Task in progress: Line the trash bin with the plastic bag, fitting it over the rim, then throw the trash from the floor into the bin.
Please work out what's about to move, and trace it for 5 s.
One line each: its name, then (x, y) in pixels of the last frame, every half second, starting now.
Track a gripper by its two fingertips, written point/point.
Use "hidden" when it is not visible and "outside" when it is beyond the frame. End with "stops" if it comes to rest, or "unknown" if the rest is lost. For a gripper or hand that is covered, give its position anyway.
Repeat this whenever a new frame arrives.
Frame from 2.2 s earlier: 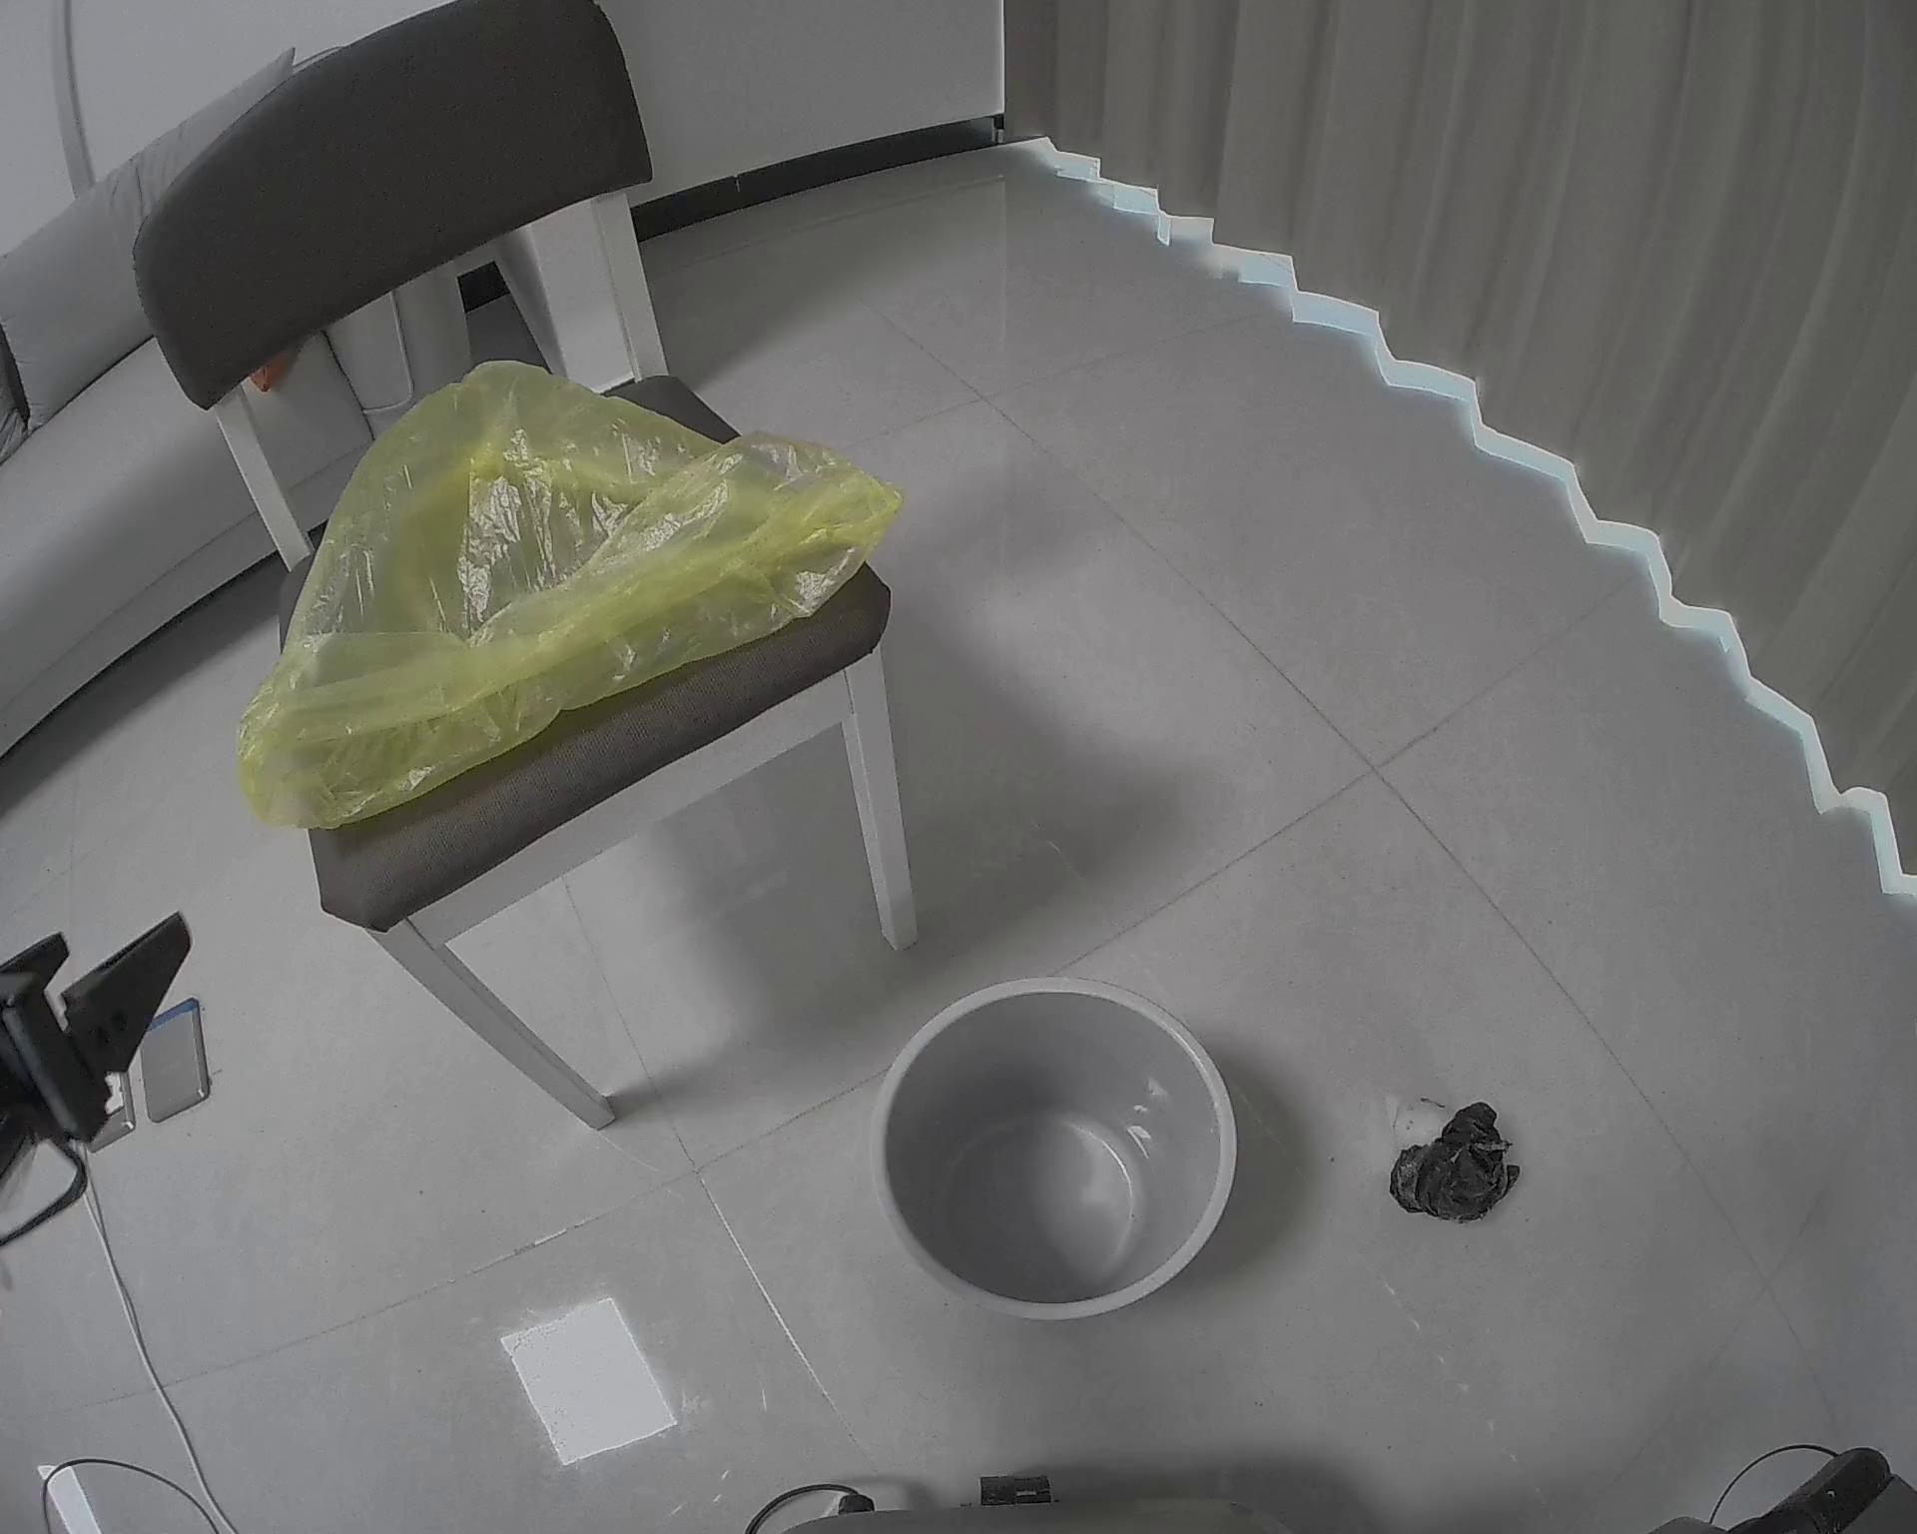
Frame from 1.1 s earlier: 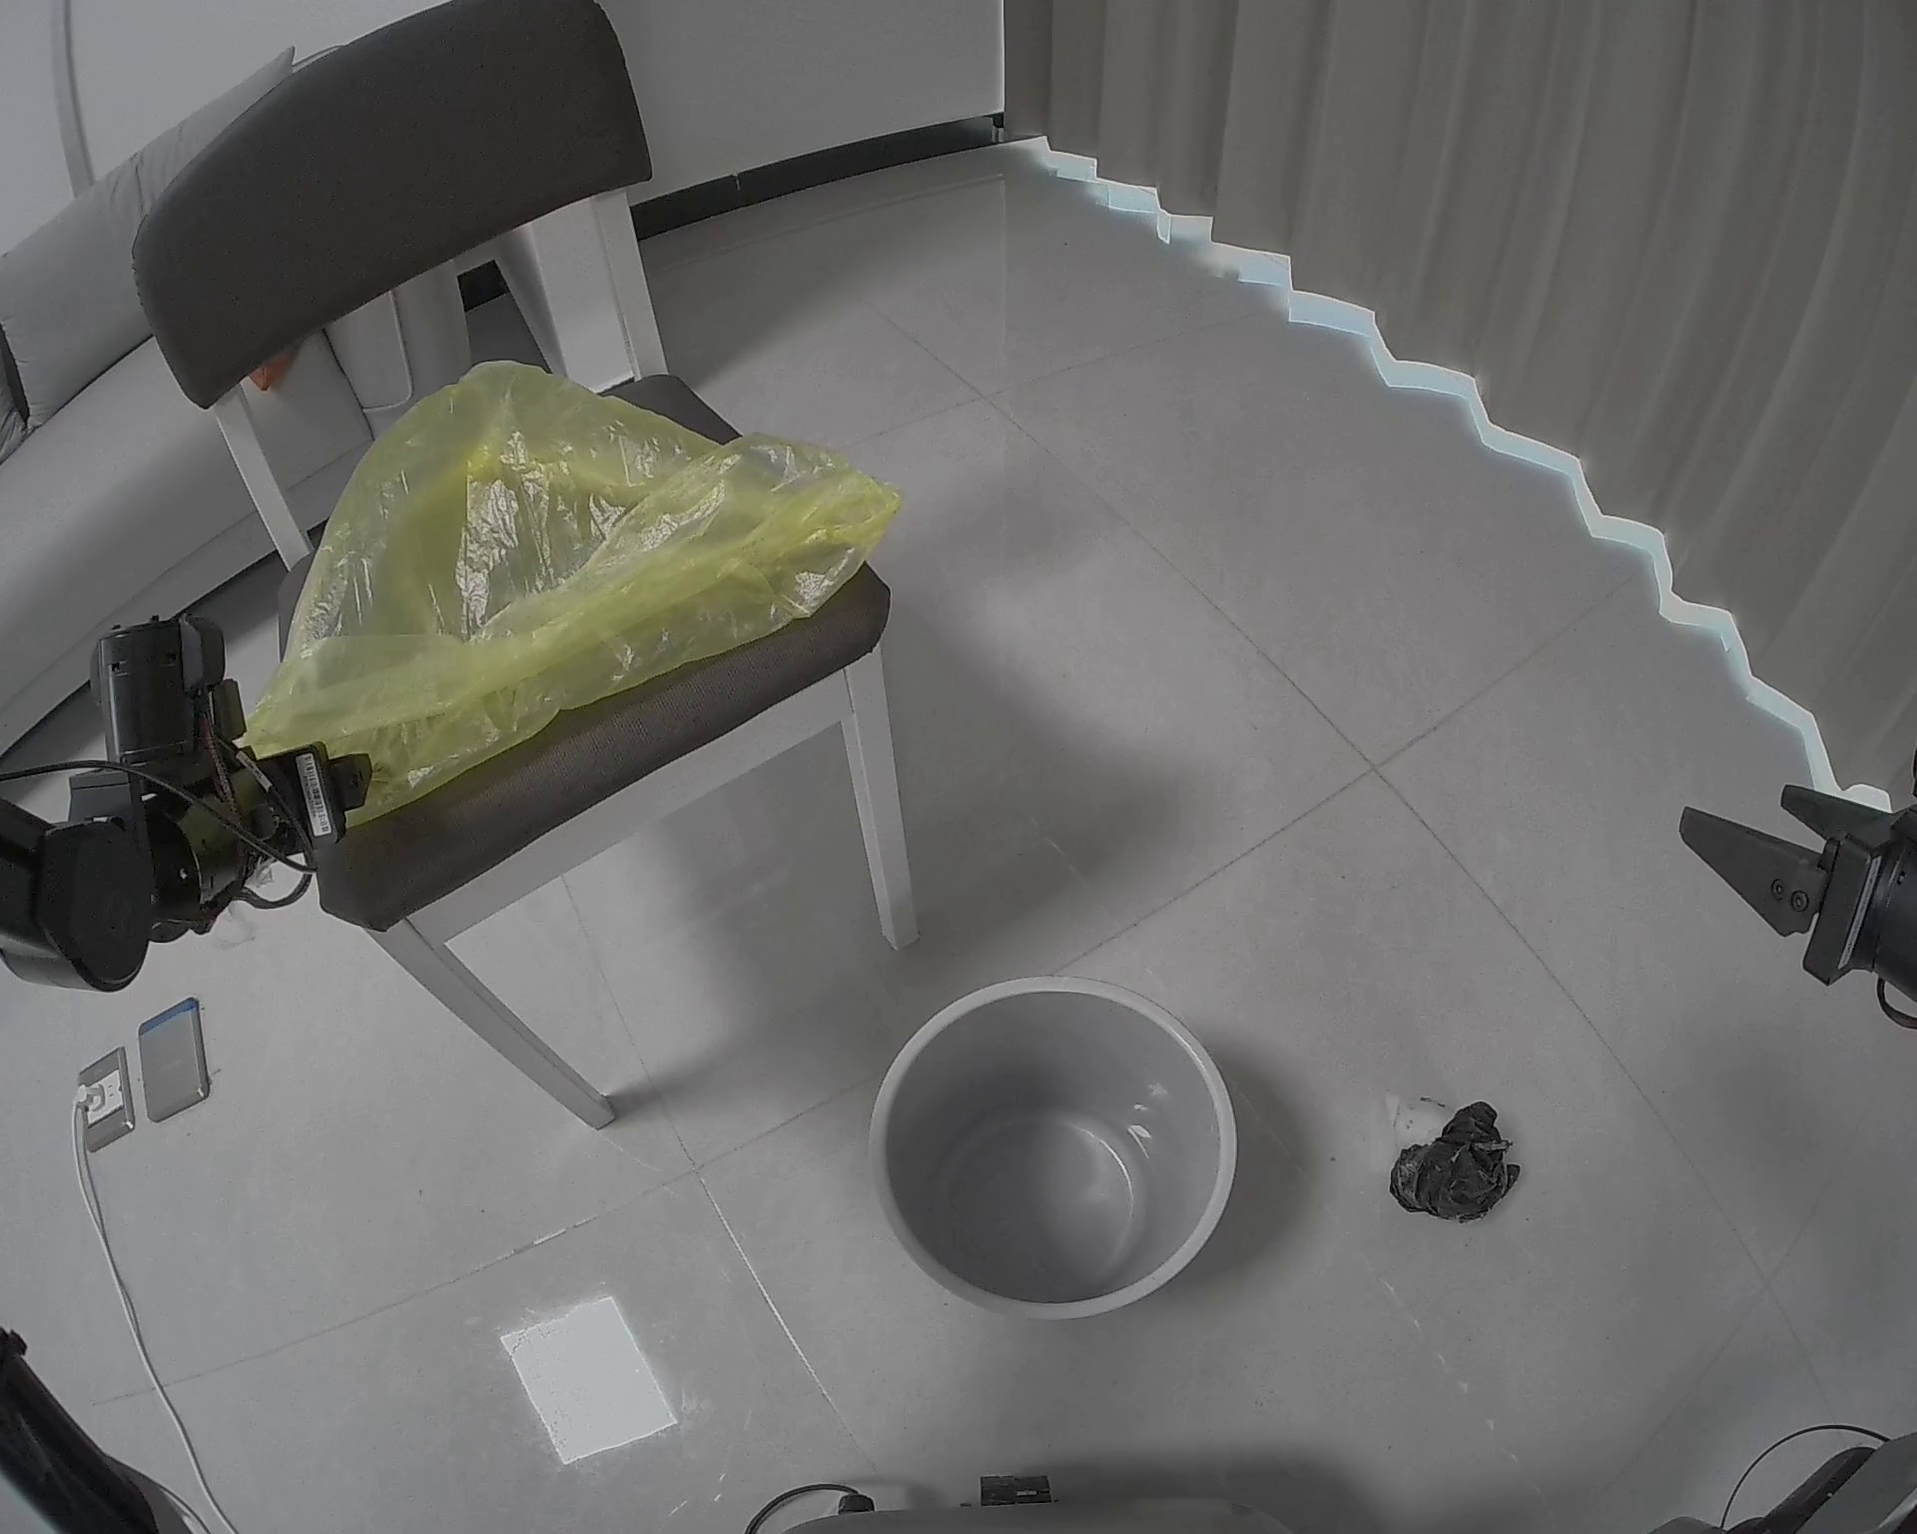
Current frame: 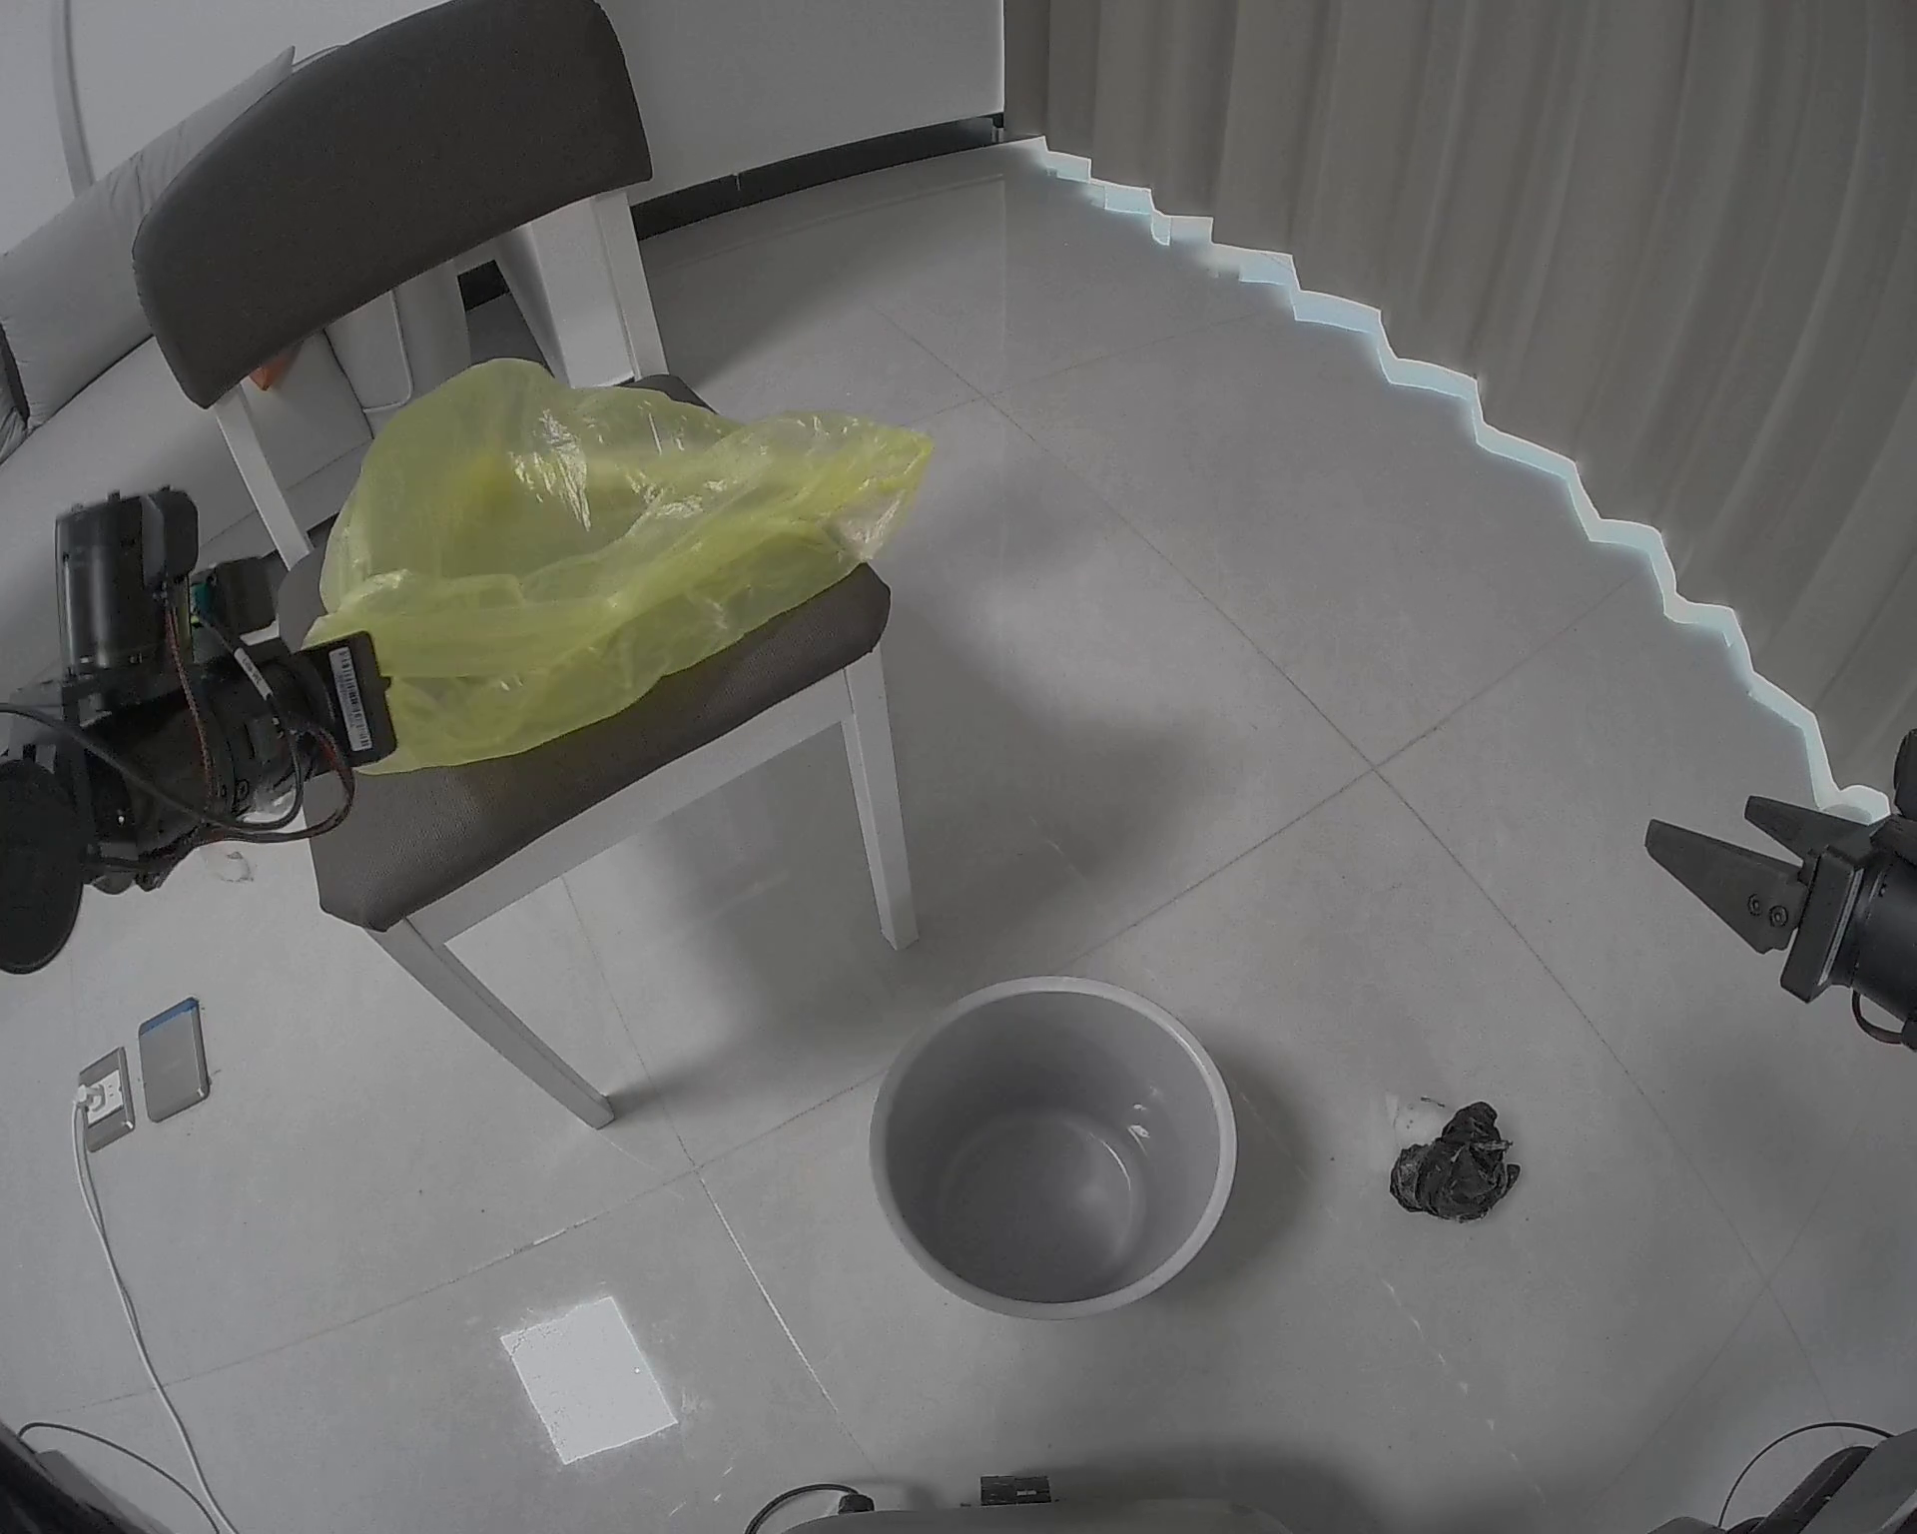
yellow plastic bag: (587, 560) (557, 657) (658, 826) (797, 833) (836, 791) (823, 832) (825, 843) (857, 797) (875, 803) (929, 860) (1045, 995)
robot's left gripper: (382, 687)/(389, 685) (385, 558)/(393, 561) (511, 657)/(519, 668) (638, 706)/(647, 719) (676, 705)/(686, 719) (718, 654)/(728, 667) (729, 691)/(739, 705) (778, 602)/(789, 614) (817, 596)/(828, 609) (797, 619)/(810, 619) (911, 863)/(922, 861)
robot's right gripper: (1658, 825)/(1751, 806) (1617, 756)/(1710, 737) (1480, 587)/(1586, 587) (1369, 706)/(1485, 686) (1311, 680)/(1433, 668) (1267, 757)/(1387, 736) (1244, 712)/(1365, 700) (1217, 829)/(1335, 804) (1235, 866)/(1241, 866) (1272, 919)/(1278, 918) (1293, 1022)/(1299, 1021)

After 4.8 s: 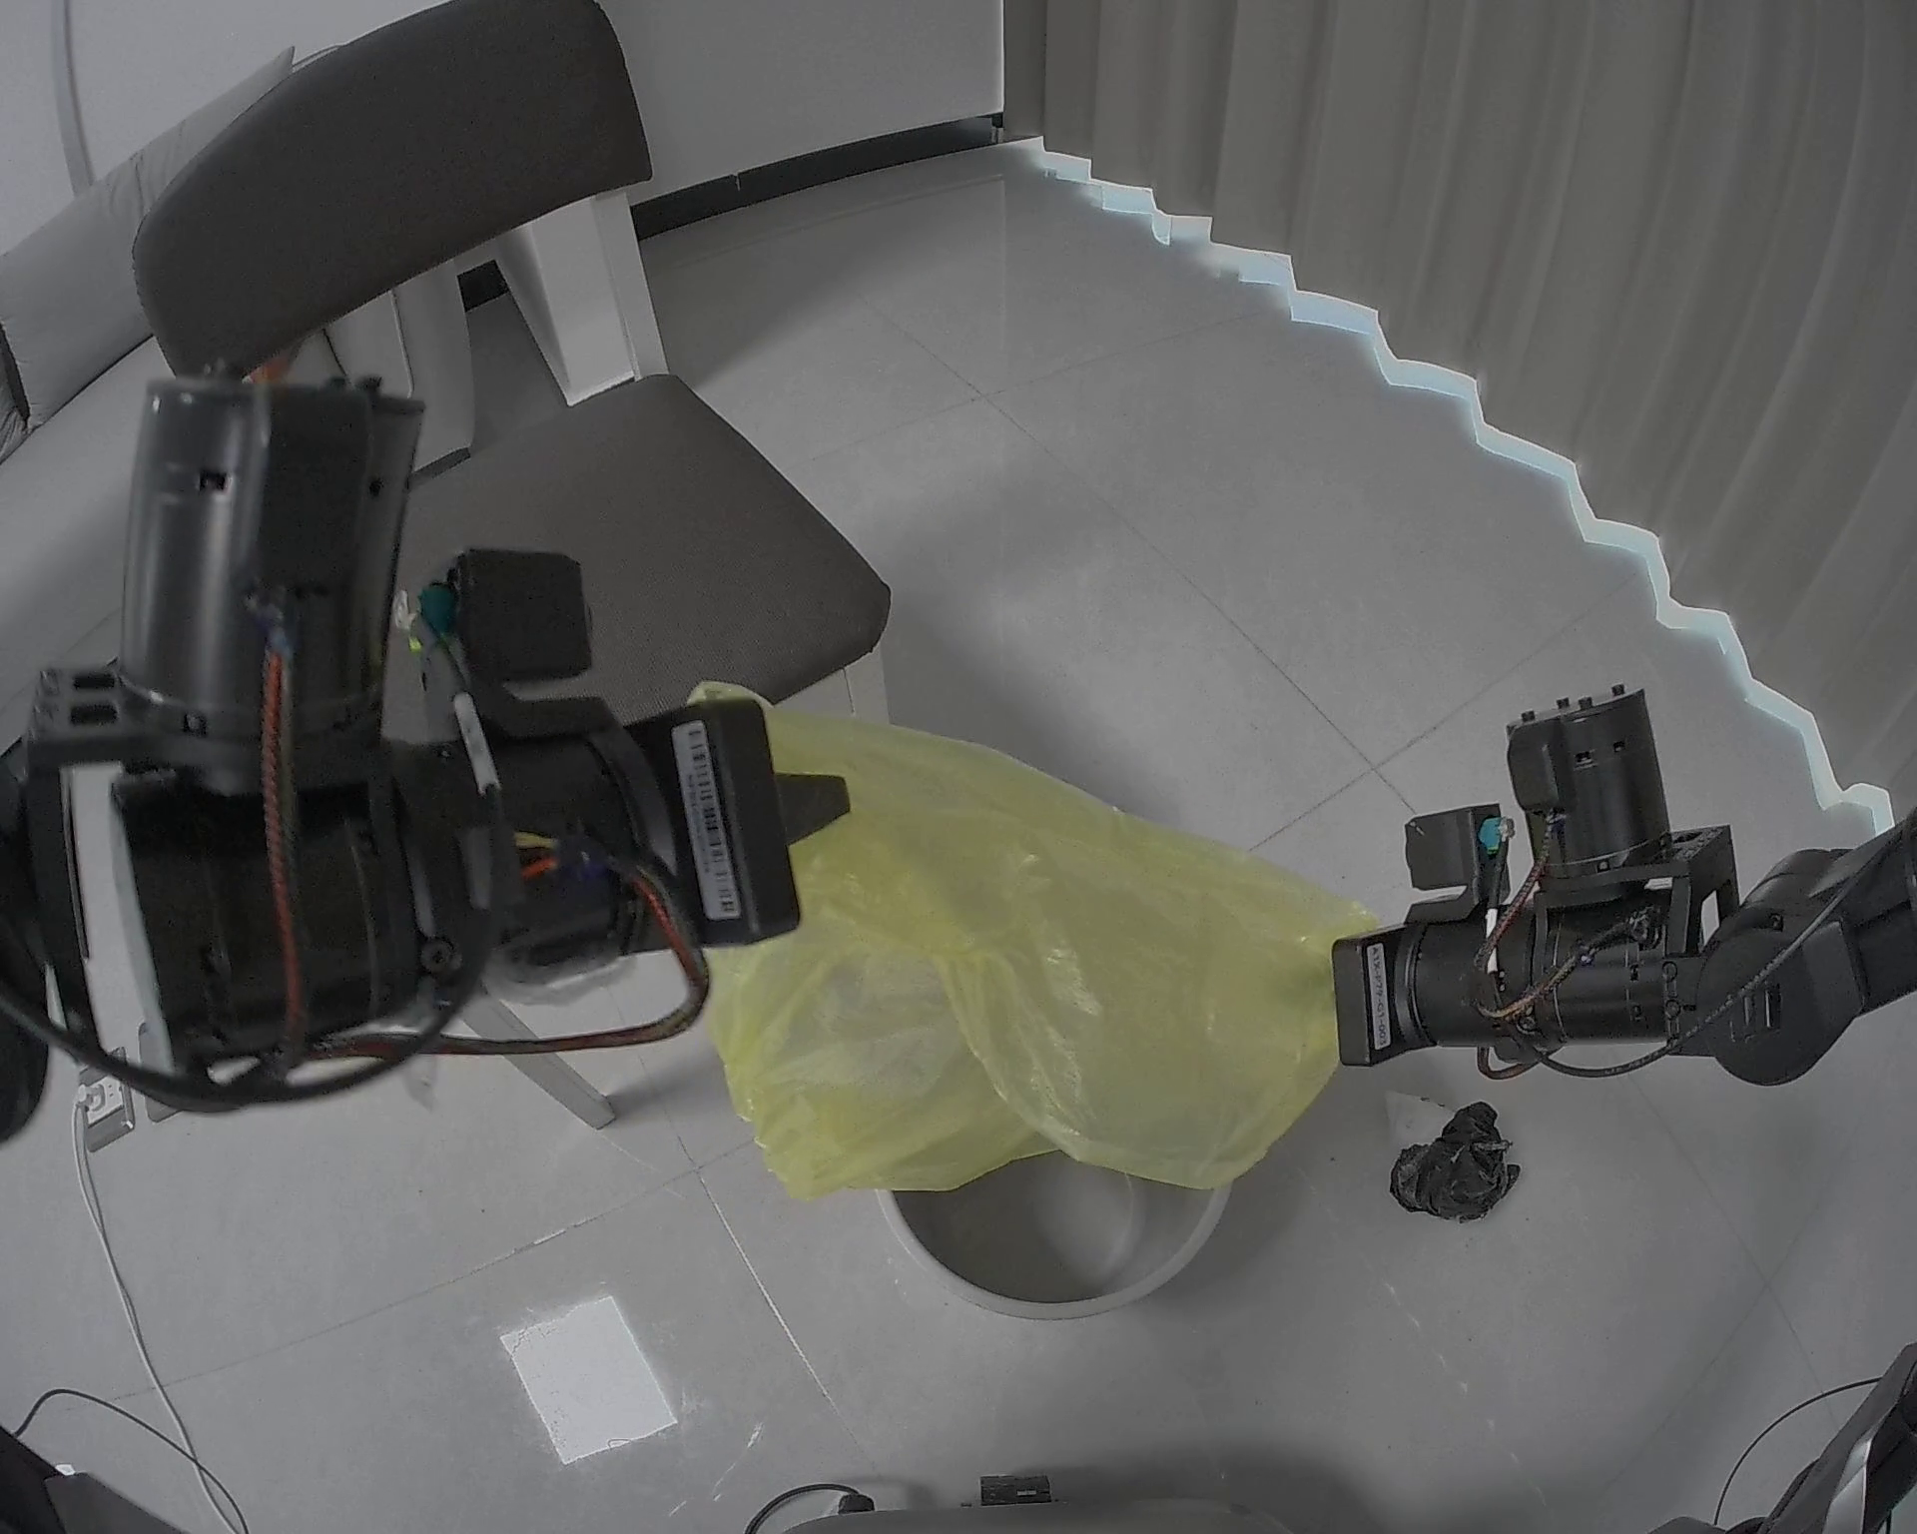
yellow plastic bag: (1003, 959) (1108, 1049) (1096, 1118) (1079, 1141) (1065, 1174) (1060, 1192) (1060, 1201) (1056, 1208) (1048, 1201) stops
robot's left gripper: (833, 811)/(844, 809) (1026, 988)/(1037, 987) (972, 1095)/(981, 1095) (903, 1134)/(910, 1135) (893, 1227)/(899, 1229) (887, 1260)/(893, 1263) (848, 1266)/(854, 1268) (841, 1281)/(847, 1282) (844, 1269)/(850, 1270) (800, 1259)/(915, 1288) (721, 1262)/(847, 1309)
robot's right gripper: (1282, 981)/(1288, 980) (1313, 1044)/(1320, 1042) (1295, 1065)/(1301, 1064) (1296, 1082)/(1302, 1080) (1268, 1167)/(1273, 1165) (1268, 1215)/(1273, 1213) (1301, 1180)/(1306, 1177) (1290, 1196)/(1295, 1194) (1249, 1217)/(1329, 1172) (1204, 1099)/(1315, 1037) (1117, 1056)/(1223, 984)

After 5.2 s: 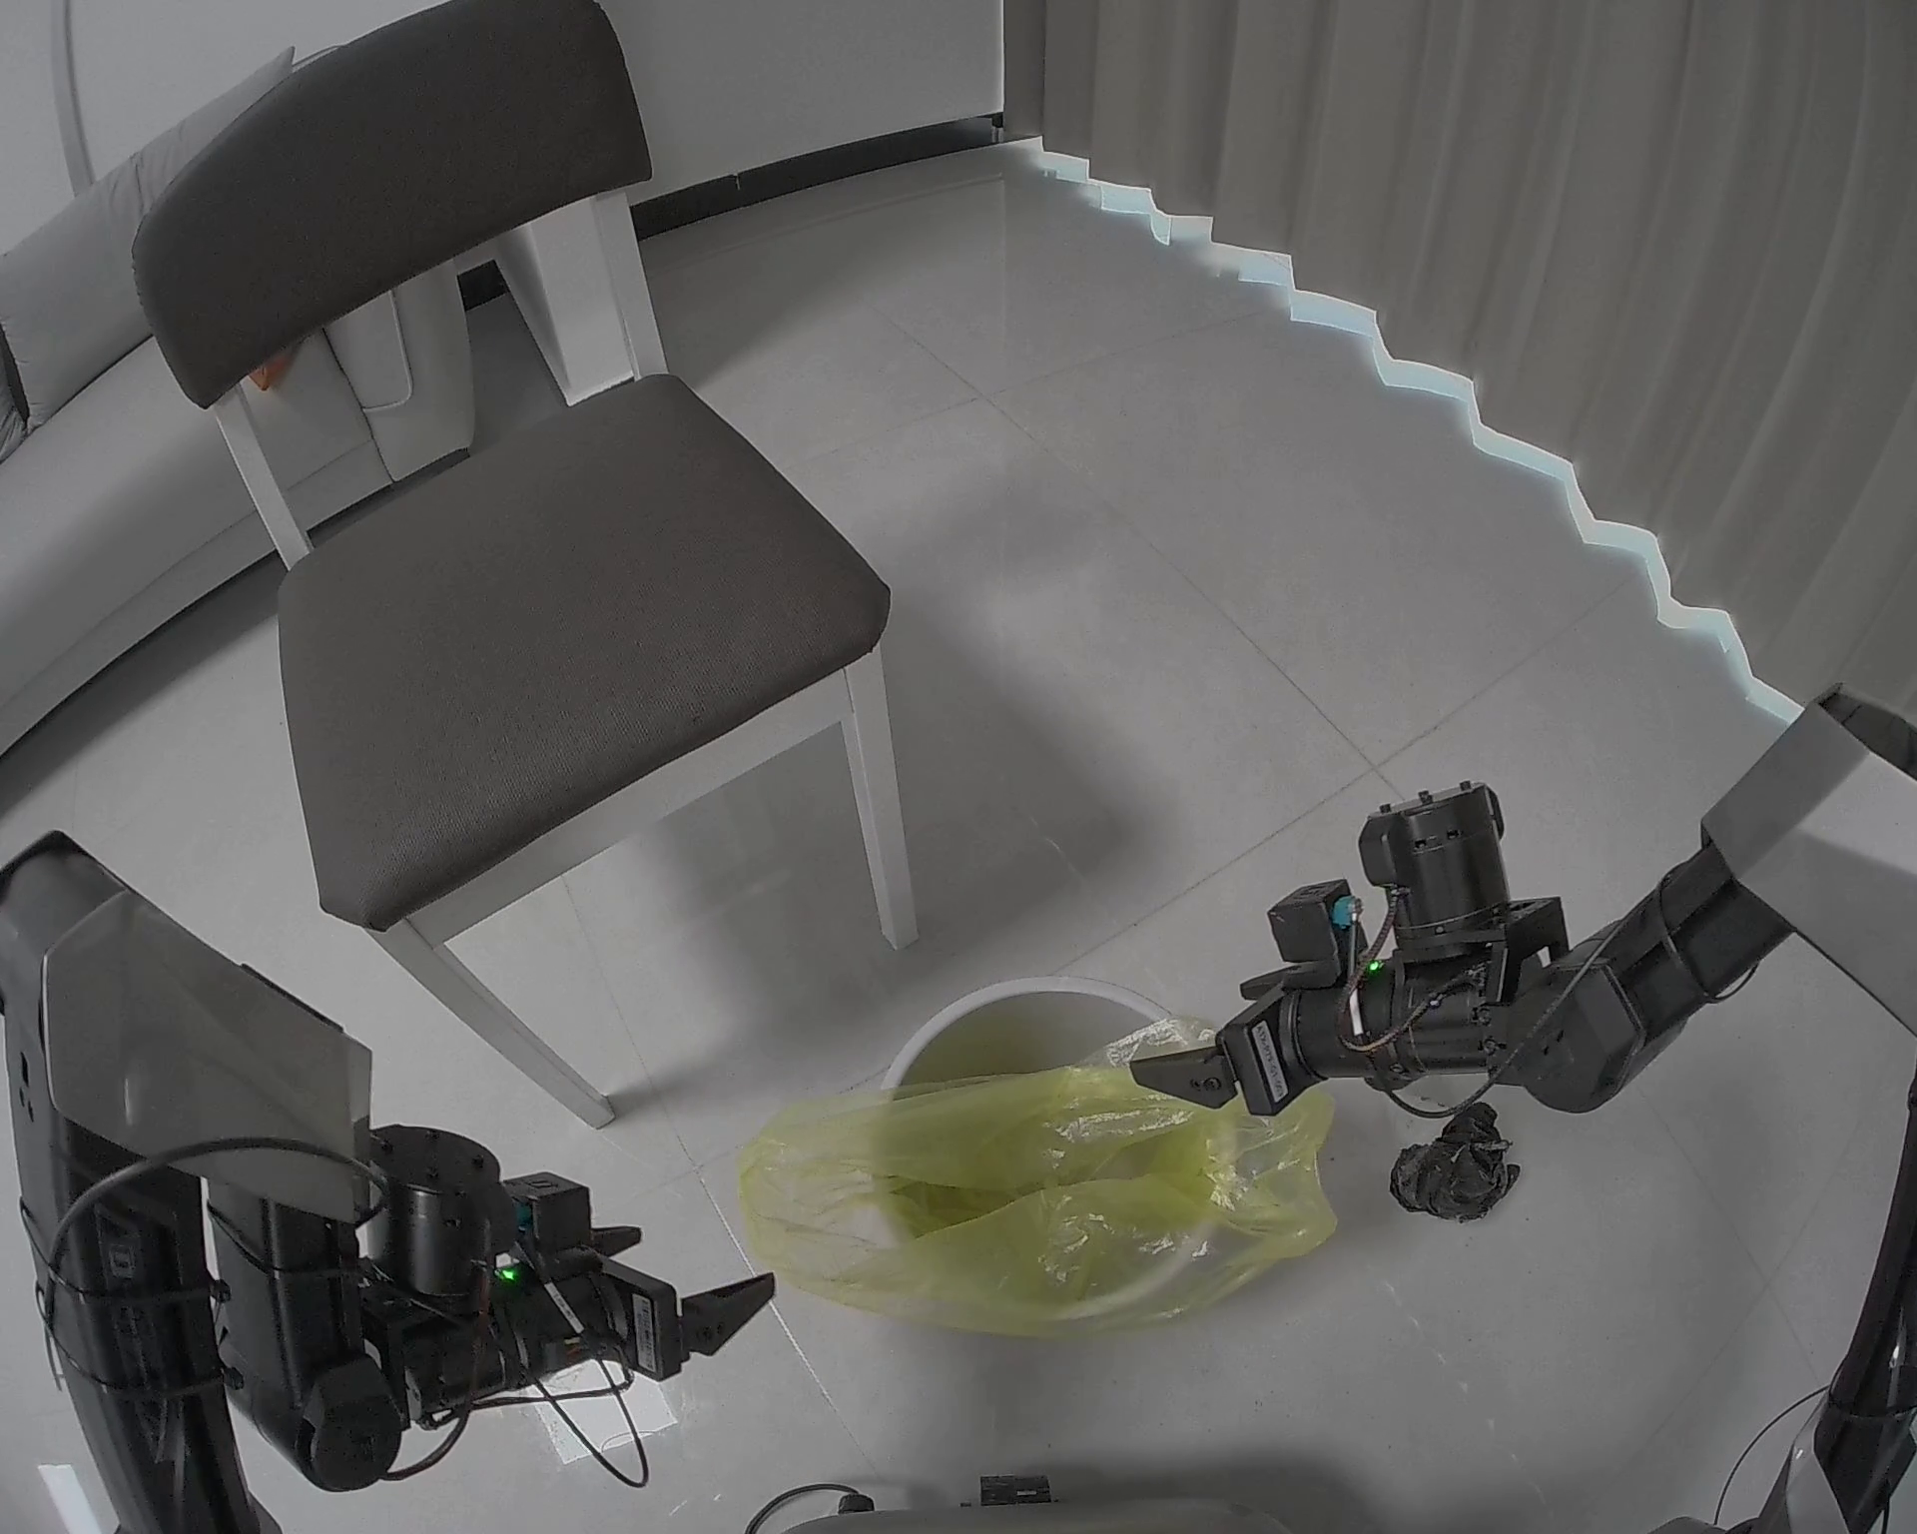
yellow plastic bag: (1039, 1189) (1039, 1189) (1041, 1187) (1042, 1186) (1042, 1186) (1044, 1182) (1052, 1158) (1055, 1131) stops
robot's left gripper: (647, 1245)/(774, 1295) (701, 1065)/(833, 1126) (862, 995)/(987, 1080) (915, 1045)/(1031, 1134) (918, 1070)/(1028, 1163) (957, 1116)/(984, 1139) (971, 1080)/(977, 1084) (968, 949)/(974, 953) (971, 917)/(977, 920) (980, 957)/(986, 959) (905, 920)/(1036, 956)
robot's right gripper: (1137, 1063)/(1243, 992) (1256, 1087)/(1364, 1012) (1384, 1046)/(1491, 983) (1408, 1055)/(1508, 989) (1409, 1063)/(1507, 994) (1409, 1080)/(1505, 1009) (1411, 1051)/(1507, 981) (1414, 1025)/(1509, 955) (1413, 1023)/(1509, 957) (1384, 1026)/(1479, 965) (1369, 1044)/(1464, 989)

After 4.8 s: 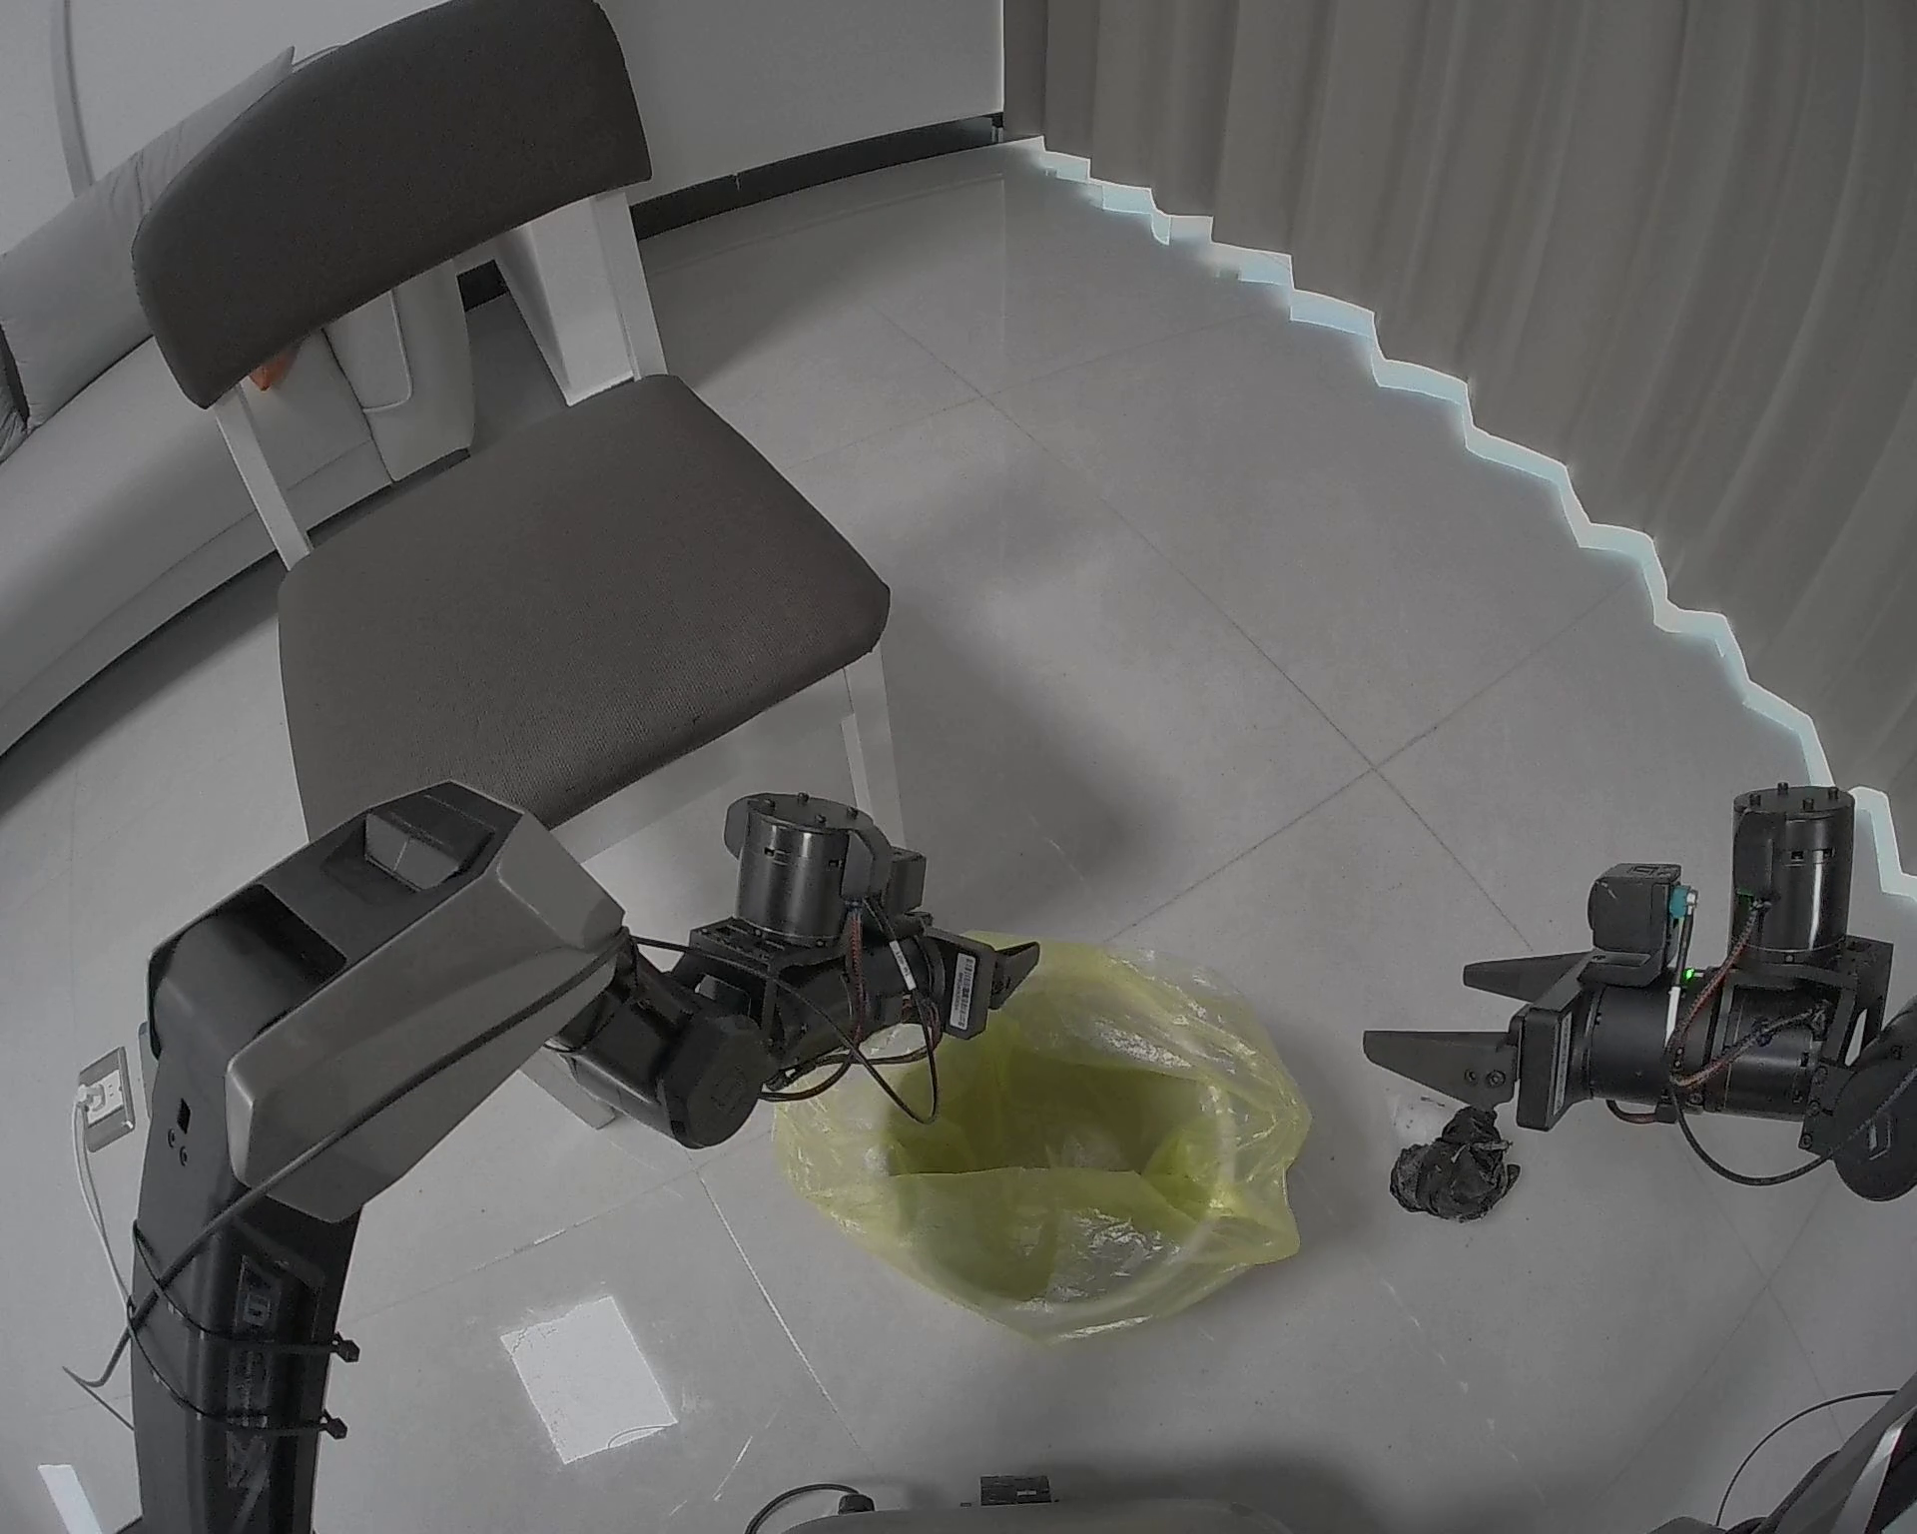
yellow plastic bag: (1048, 1133) (1048, 1133) (1048, 1133) (1049, 1140) (1053, 1149) (1060, 1156) stops
robot's left gripper: (931, 927)/(1030, 959) (829, 988)/(960, 1020) (760, 1045)/(893, 1063) (768, 1068)/(899, 1087) (796, 1082)/(885, 1095) (835, 1121)/(841, 1121) (830, 1128)/(836, 1129) (833, 1129)/(840, 1130) (789, 1116)/(878, 1130) (760, 1083)/(884, 1102) (809, 970)/(935, 983)
robot's right gripper: (1373, 1036)/(1468, 976) (1341, 1082)/(1438, 1032) (1262, 1154)/(1359, 1111) (1272, 1133)/(1300, 1123) (1283, 1138)/(1288, 1136) (1289, 1138)/(1294, 1137) (1264, 1153)/(1268, 1152) (1246, 1160)/(1275, 1150) (1247, 1113)/(1340, 1084) (1254, 1069)/(1349, 1039) (1252, 1078)/(1347, 1047)

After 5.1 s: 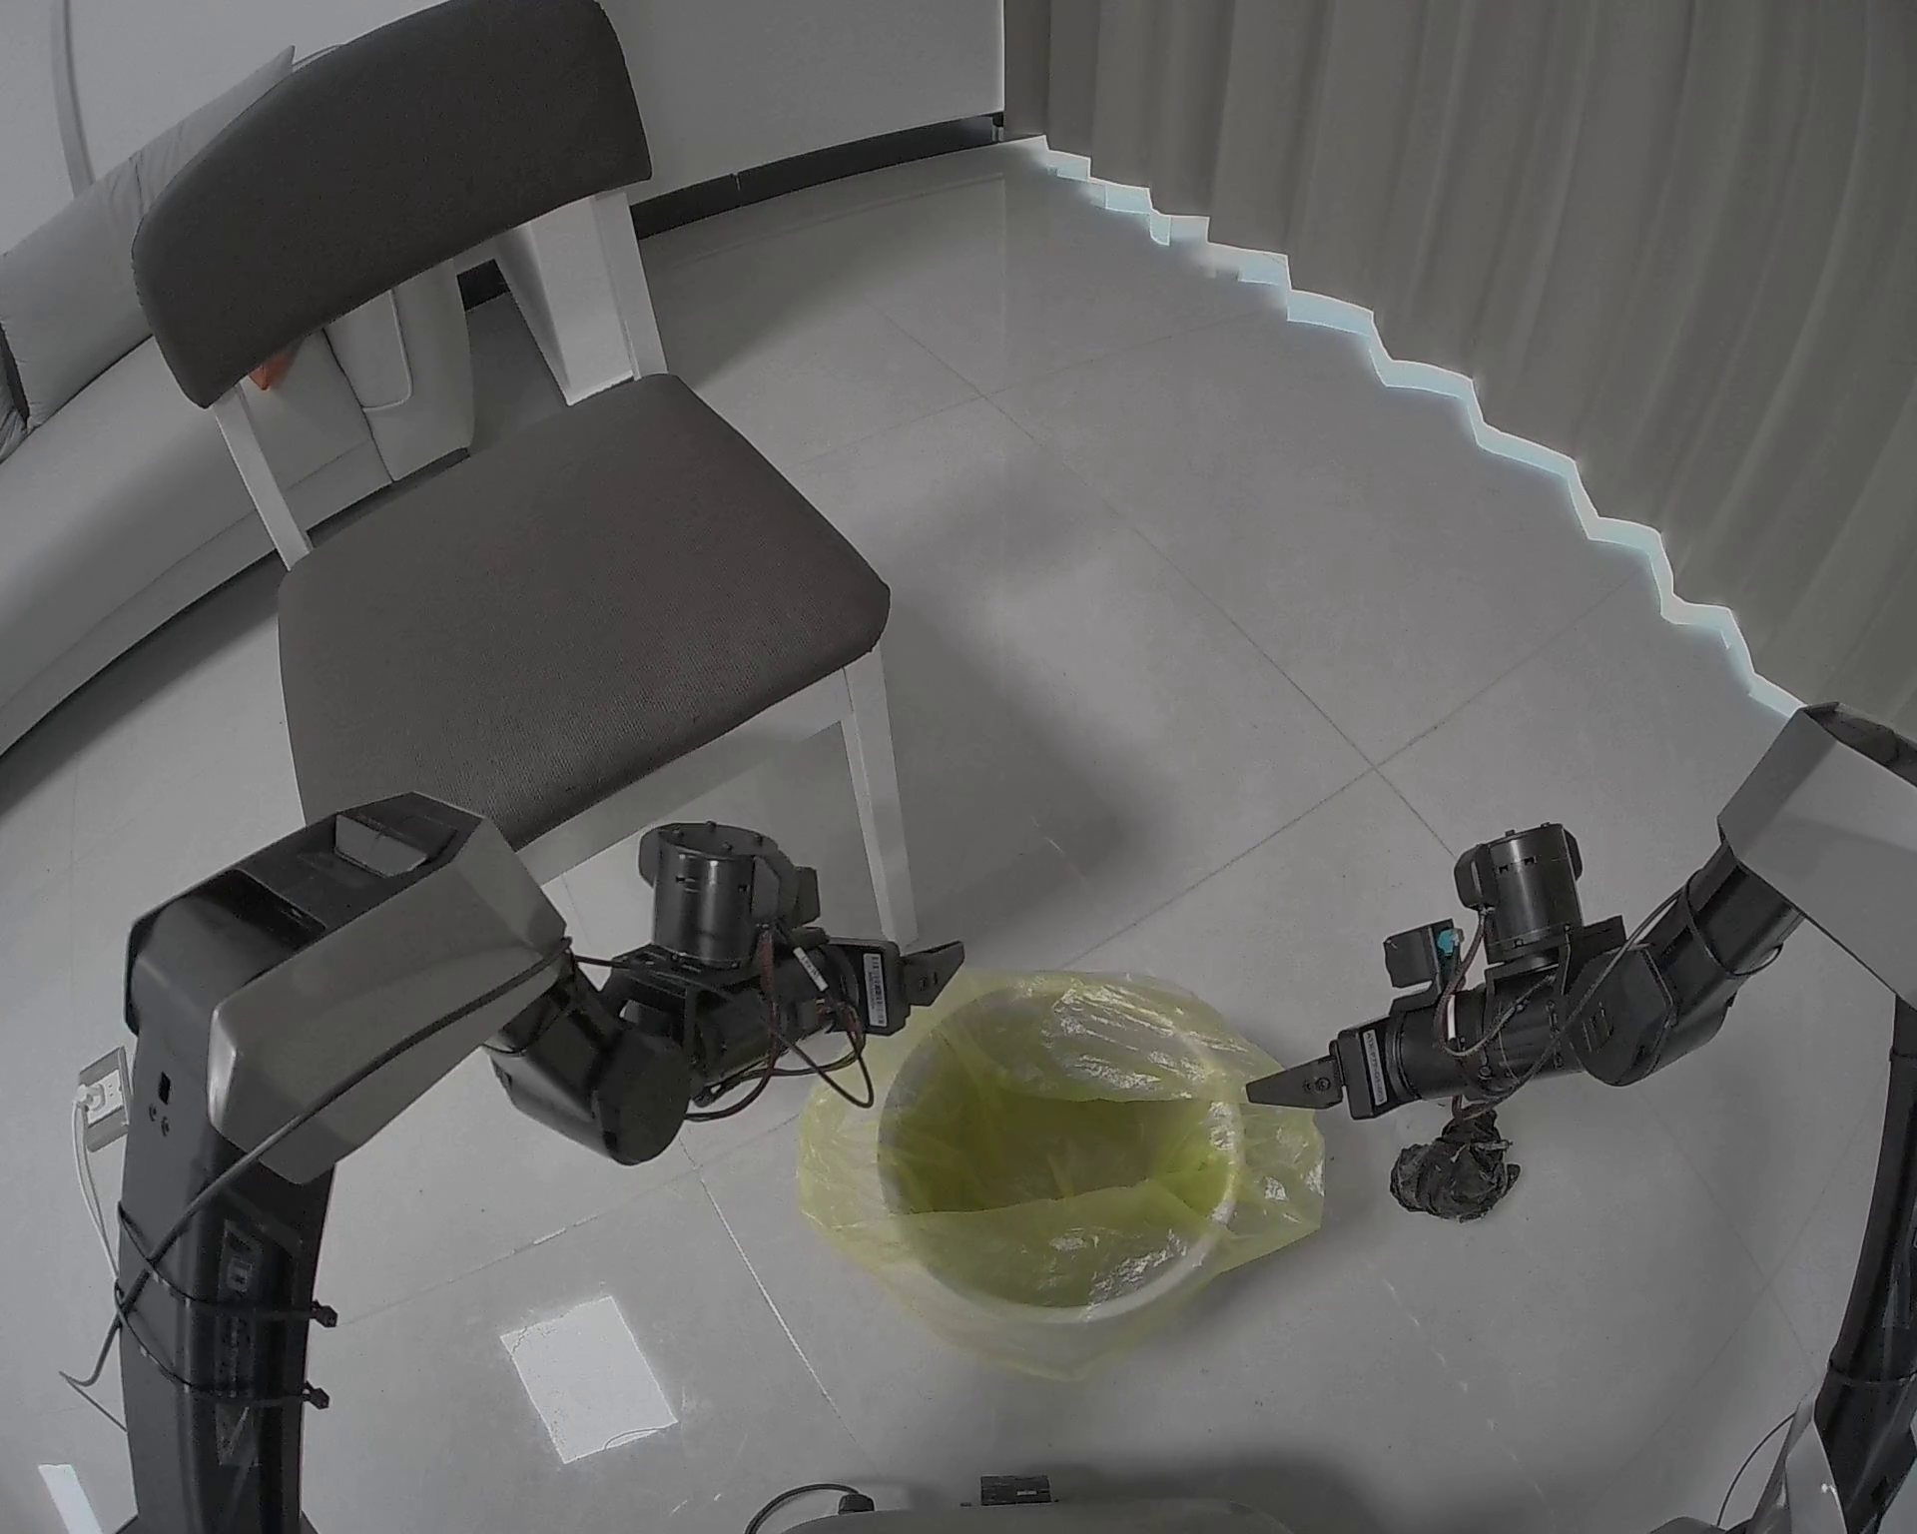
robot's left gripper: (832, 949)/(956, 961) (880, 980)/(1001, 994) (933, 982)/(939, 983) (942, 975)/(948, 976) (946, 1005)/(952, 1005) (943, 1005)/(949, 1005) (942, 1002)/(948, 1002) (938, 1005)/(944, 1005) (937, 999)/(944, 999) (840, 984)/(956, 979) (780, 973)/(898, 966)
robot's right gripper: (1253, 1086)/(1348, 1055) (1257, 1105)/(1353, 1070) (1268, 1110)/(1364, 1075) (1255, 1106)/(1350, 1072) (1240, 1116)/(1334, 1084) (1265, 1116)/(1356, 1087) (1298, 1118)/(1302, 1117) (1276, 1145)/(1280, 1144) (1259, 1155)/(1287, 1144) (1293, 1124)/(1383, 1089) (1193, 1122)/(1287, 1059)

